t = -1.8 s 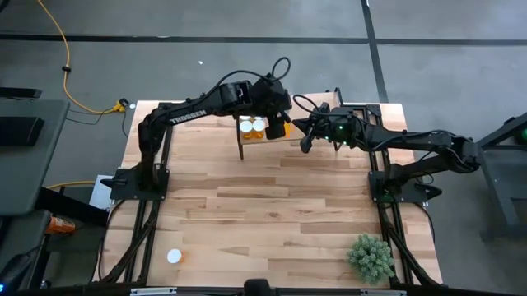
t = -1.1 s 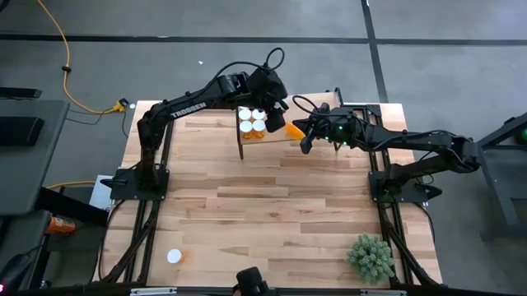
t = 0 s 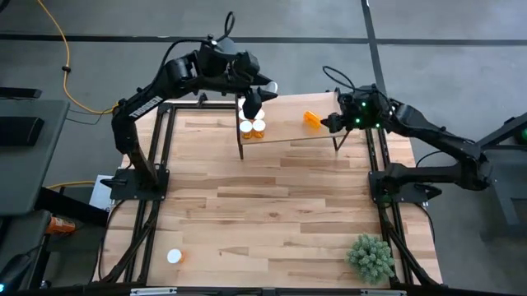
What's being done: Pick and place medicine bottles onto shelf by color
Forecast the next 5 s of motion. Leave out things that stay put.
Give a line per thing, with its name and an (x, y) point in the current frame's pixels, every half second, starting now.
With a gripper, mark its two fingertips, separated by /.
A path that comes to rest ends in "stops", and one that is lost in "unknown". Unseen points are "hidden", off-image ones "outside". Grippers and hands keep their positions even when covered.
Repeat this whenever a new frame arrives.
orange medicine bottle body: (312, 120) (310, 121) (301, 127) (298, 128) (306, 125) hidden hidden hidden hidden hidden (301, 190)
white bottle cap: (272, 88) (272, 88) (271, 86) (271, 86) (271, 86) (274, 89) (274, 110) (266, 146) (262, 157) (263, 155) (263, 149)
robot's left gripper: (273, 84)/(276, 95) (272, 83)/(276, 95) (272, 81)/(275, 93) (272, 81)/(275, 93) (272, 81)/(275, 93) (272, 82)/(276, 93) (282, 103)/(281, 114) (272, 141)/(264, 154) (268, 153)/(261, 167) (269, 152)/(261, 165) (268, 146)/(263, 160)
robot's right gripper: (321, 121)/(330, 119) (311, 122)/(320, 126) (297, 121)/(305, 127) (299, 124)/(302, 126) (305, 126)/(305, 126) (316, 168)/(316, 168) (307, 192)/(307, 192) (301, 194)/(301, 194) (300, 194)/(300, 194) (296, 197)/(301, 187) (308, 186)/(312, 175)

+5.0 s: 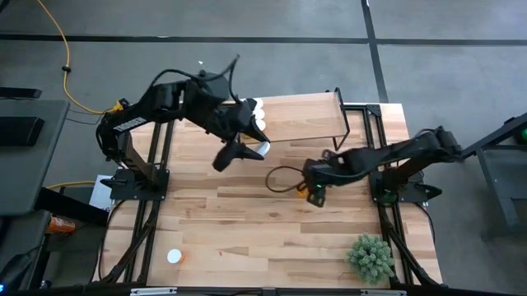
white bottle cap: (263, 149) (286, 178) (300, 190) (303, 189) (302, 189) (300, 189) (299, 189) hidden hidden hidden hidden
robot's left gripper: (268, 146)/(263, 160) (294, 177)/(292, 190) (310, 185)/(307, 197) (307, 181)/(305, 192) (305, 185)/(302, 196) (303, 184)/(301, 195) (301, 183)/(298, 194) stops
robot's right gripper: (308, 186)/(312, 175) (318, 195)/(323, 189) (331, 178)/(337, 172) (330, 186)/(336, 181) (314, 192)/(314, 192) (306, 189)/(306, 189) (304, 188)/(304, 188) stops

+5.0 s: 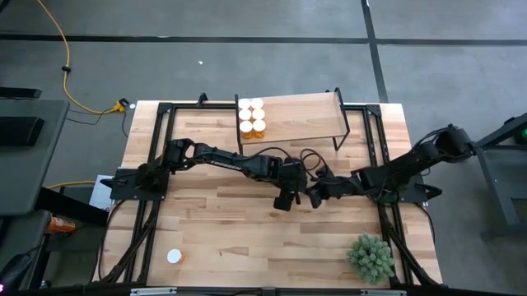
robot's left gripper: (299, 184)/(296, 194) (299, 184)/(296, 194) (299, 184)/(296, 194) (300, 183)/(297, 194) (301, 176)/(299, 193) (294, 172)/(291, 191) (291, 183)/(291, 185) stops

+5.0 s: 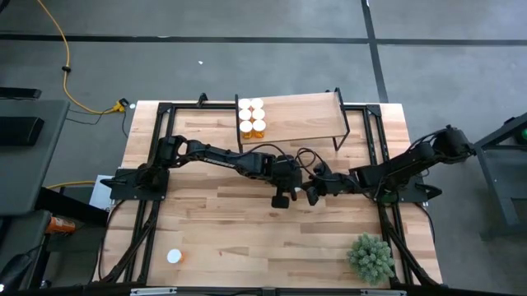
white bottle cap: (296, 186) (296, 185) (297, 185) (297, 184) (296, 184) (296, 184) (296, 184) (296, 184) (296, 184) (294, 186) (288, 161)
robot's left gripper: (293, 186)/(293, 186) (293, 186)/(293, 186) (296, 185)/(296, 185) (290, 182)/(290, 182) (269, 185)/(269, 192) (257, 172)/(258, 179) (253, 163)/(254, 169) (255, 158)/(254, 165) (255, 158)/(254, 165) (255, 157)/(254, 164) (255, 151)/(254, 160)
robot's right gripper: (299, 185)/(299, 185) (298, 189)/(298, 189) (301, 185)/(301, 185) (303, 179)/(303, 179) (303, 184)/(304, 182) (305, 195)/(309, 183) (298, 192)/(302, 176) (292, 195)/(295, 178) (293, 193)/(295, 181) (293, 192)/(294, 183) (279, 172)/(280, 161)

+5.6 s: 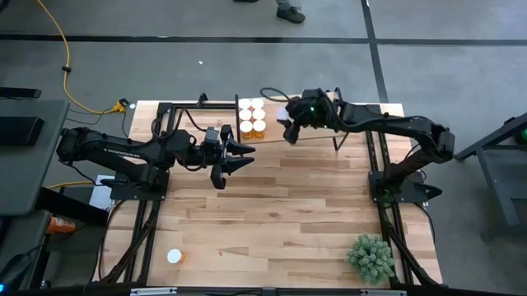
robot's left gripper: (255, 150)/(255, 159) (255, 148)/(255, 157) (255, 144)/(255, 152) (255, 144)/(255, 153) (255, 144)/(255, 152) (240, 135)/(240, 144) (238, 132)/(238, 143) (240, 145)/(235, 164) (203, 211)/(198, 230) (181, 245)/(175, 266) (177, 246)/(173, 267)
robot's right gripper: (277, 122)/(282, 112) (272, 122)/(277, 113) (270, 121)/(276, 112) (270, 121)/(277, 110) (284, 117)/(289, 105) (306, 162)/(307, 155) (304, 162)/(304, 162) (304, 161)/(304, 161) (305, 163)/(305, 163) stops

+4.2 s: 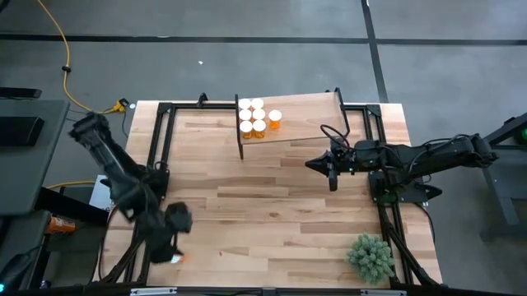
orange medicine bottle with white cap: (176, 257) hidden hidden hidden (194, 231) (237, 201) (247, 199) (254, 197) (256, 195) (259, 191) (262, 185)
robot's left gripper: (189, 233)/(184, 253) (180, 245)/(175, 267) (177, 247)/(173, 267) (177, 249)/(174, 262) (193, 225)/(191, 237) (236, 195)/(235, 208) (253, 193)/(253, 205) (253, 192)/(253, 203) (254, 191)/(255, 202) (256, 188)/(257, 199) (260, 178)/(262, 189)
robot's right gripper: (305, 164)/(305, 164) (306, 165)/(306, 165) (306, 166)/(306, 166) (307, 166)/(307, 166) (306, 165)/(306, 165) (304, 165)/(304, 164) (298, 169)/(299, 163) (287, 183)/(289, 167) (278, 193)/(279, 174) (269, 198)/(268, 179) (264, 199)/(262, 180)

